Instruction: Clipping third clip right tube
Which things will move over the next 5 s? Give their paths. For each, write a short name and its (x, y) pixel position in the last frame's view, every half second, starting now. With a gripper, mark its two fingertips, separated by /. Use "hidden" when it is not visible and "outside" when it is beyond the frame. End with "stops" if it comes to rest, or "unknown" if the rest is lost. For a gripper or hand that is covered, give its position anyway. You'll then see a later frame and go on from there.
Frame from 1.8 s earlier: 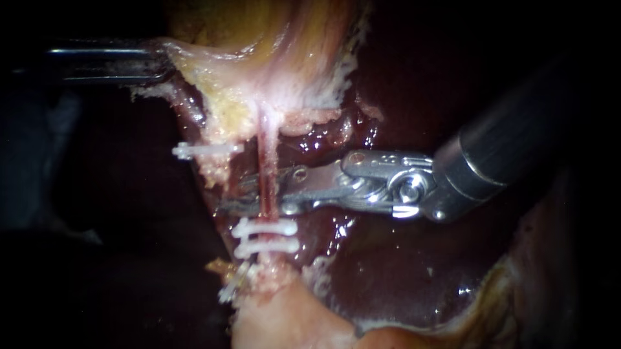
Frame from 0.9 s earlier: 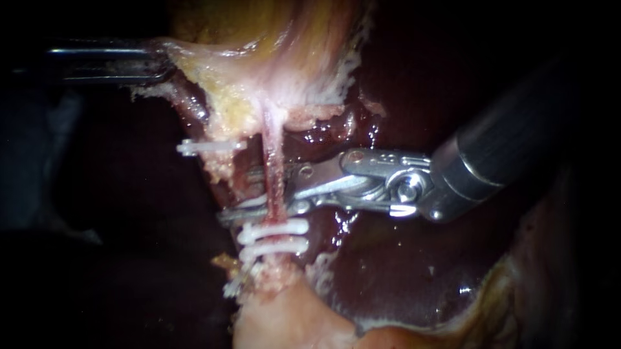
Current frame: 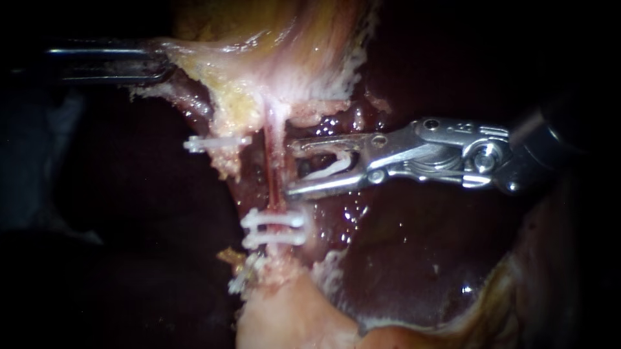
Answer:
white surgical clip: (323, 163) (330, 164) (339, 164) (353, 164) (364, 169) (374, 172) (381, 171) (386, 170) (390, 171) (383, 185) (387, 192)
thin reddish tube: (276, 176) (277, 178) (278, 178) (280, 179) (284, 181) (286, 181) stops
right gripper: (288, 146)/(287, 193) (294, 146)/(293, 194) (301, 146)/(301, 194) (315, 148)/(314, 194) (325, 154)/(324, 201) (332, 159)/(334, 205) (340, 158)/(342, 205) (344, 155)/(348, 204) (349, 157)/(352, 206) (341, 170)/(344, 220) (343, 175)/(345, 228)

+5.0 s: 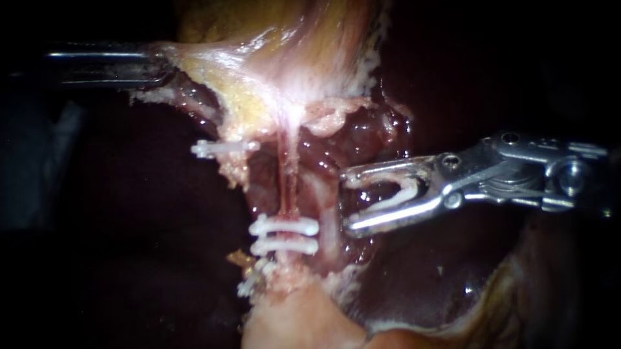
white surgical clip: (387, 192) (401, 184) (391, 188) (381, 191) (359, 193) (325, 169) (329, 161) (343, 158) (354, 170) (346, 180) (327, 180)
thin reddish tube: (289, 184) (291, 182) (288, 181) (285, 180) (280, 178) (275, 175) stops
right gripper: (343, 175)/(345, 228) (358, 168)/(364, 220) (352, 170)/(355, 221) (346, 172)/(346, 222) (327, 175)/(321, 223) (299, 151)/(288, 196) (304, 146)/(294, 186) (318, 142)/(308, 182) (324, 153)/(318, 198) (312, 164)/(309, 211) (293, 163)/(289, 211)

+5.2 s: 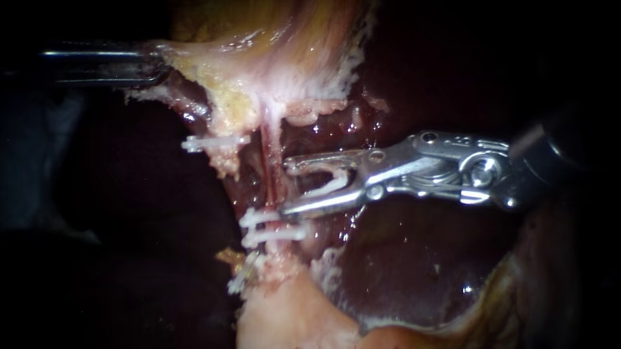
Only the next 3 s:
white surgical clip: (319, 180) (299, 181) (278, 181) (262, 181) stops
right gripper: (285, 163)/(281, 211) (265, 163)/(259, 211) (244, 163)/(236, 210) (228, 163)/(217, 209) (226, 165)/(217, 208) stops

